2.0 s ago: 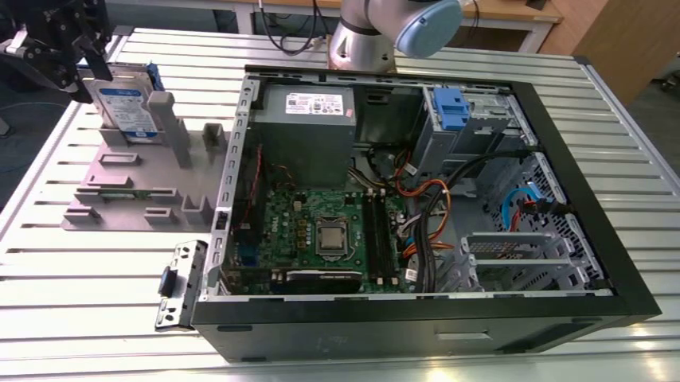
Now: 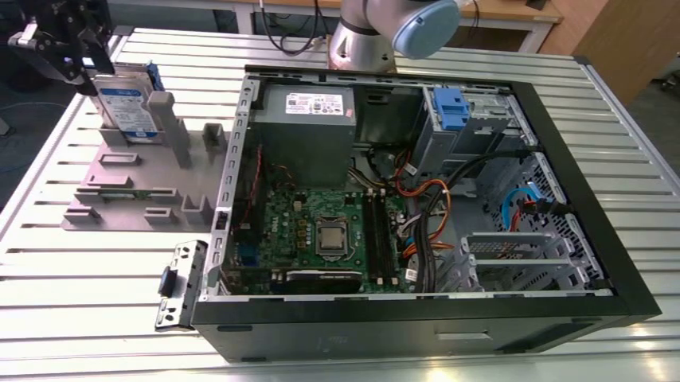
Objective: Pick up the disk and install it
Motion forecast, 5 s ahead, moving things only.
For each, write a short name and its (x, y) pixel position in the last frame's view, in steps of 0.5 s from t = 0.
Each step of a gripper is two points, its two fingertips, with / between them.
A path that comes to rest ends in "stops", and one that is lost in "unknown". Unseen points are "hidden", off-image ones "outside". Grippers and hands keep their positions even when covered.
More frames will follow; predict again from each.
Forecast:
gripper: (108, 73)/(91, 94) (108, 70)/(92, 90) (108, 67)/(92, 87) (108, 64)/(93, 84) stops

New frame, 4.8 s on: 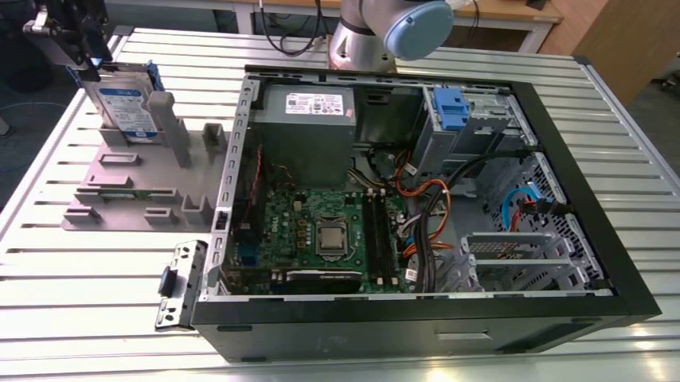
gripper: (106, 61)/(94, 80) (110, 62)/(99, 81) (111, 62)/(100, 81) (109, 63)/(98, 82) (110, 63)/(99, 82) (109, 63)/(99, 82) (108, 64)/(97, 83) (108, 67)/(98, 86) (110, 70)/(100, 89) (111, 73)/(102, 92) (113, 75)/(103, 94)

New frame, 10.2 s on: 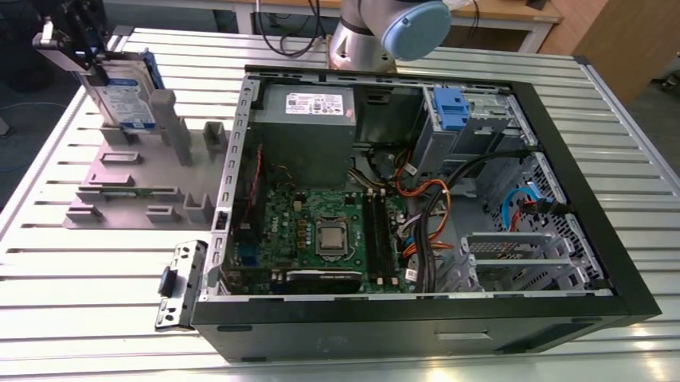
hard disk in blue caddy: (121, 91) (120, 88) (118, 85) (117, 81) (116, 79) (115, 77) (114, 75) (113, 74) stops
gripper: (108, 72)/(102, 84) (106, 69)/(100, 81) (105, 65)/(98, 77) (103, 62)/(96, 73) (101, 59)/(94, 71) (100, 57)/(93, 69) (100, 55)/(92, 67) (98, 53)/(91, 65) stops

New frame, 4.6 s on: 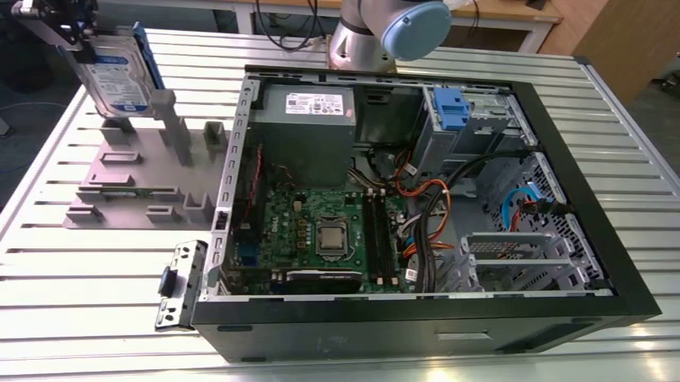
hard disk in blue caddy: (112, 70) (112, 69) (111, 67) (110, 66) (110, 63) (109, 61) (108, 59) (108, 57) (107, 55) stops
gripper: (97, 50)/(90, 62) (96, 49)/(89, 61) (95, 47)/(88, 59) (94, 45)/(87, 57) (93, 43)/(86, 55) (92, 41)/(84, 52) (91, 38)/(83, 50) (90, 36)/(82, 48) (89, 34)/(81, 46) stops

